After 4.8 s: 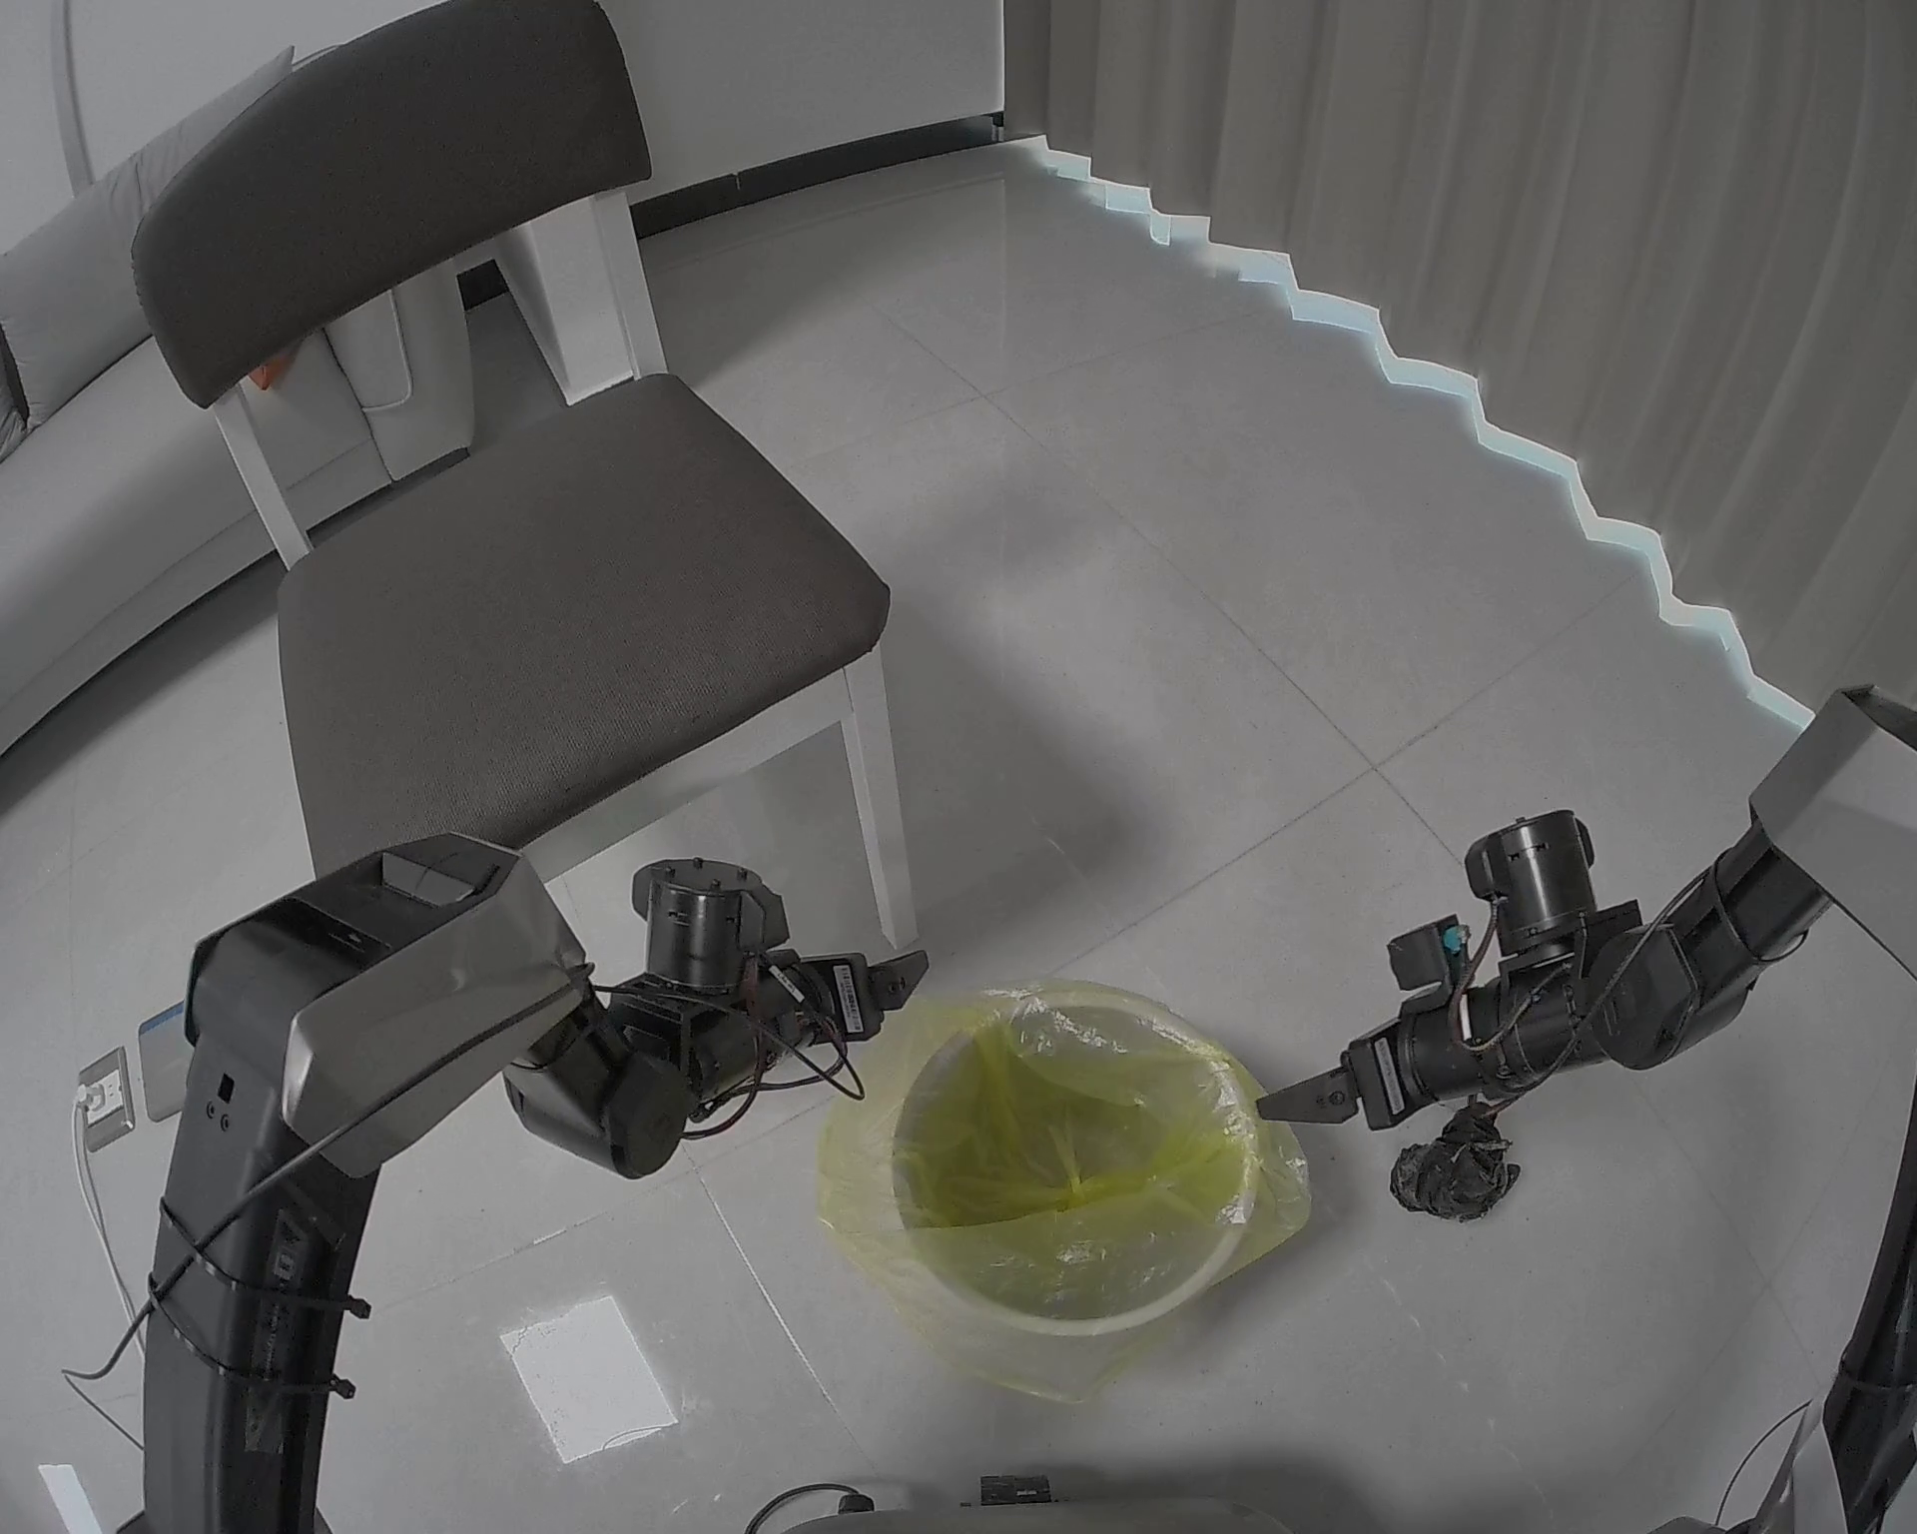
robot's left gripper: (806, 975)/(922, 967) (755, 947)/(878, 941) (754, 932)/(880, 929) (760, 951)/(883, 950) (771, 962)/(894, 964) (794, 1024)/(918, 1035) (803, 1049)/(926, 1061) (808, 1055)/(930, 1068) (791, 1087)/(913, 1102) (724, 1144)/(842, 1192) (727, 1145)/(838, 1195)
robot's right gripper: (1264, 1103)/(1357, 1057) (1081, 1191)/(1174, 1106) (1045, 1247)/(1133, 1164) (1078, 1235)/(1103, 1213) (1093, 1280)/(1097, 1276) (1065, 1330)/(1069, 1325) (1081, 1315)/(1085, 1311) (1053, 1346)/(1116, 1272) (1093, 1299)/(1184, 1199) (1274, 1170)/(1361, 1089) (1291, 1165)/(1374, 1088)

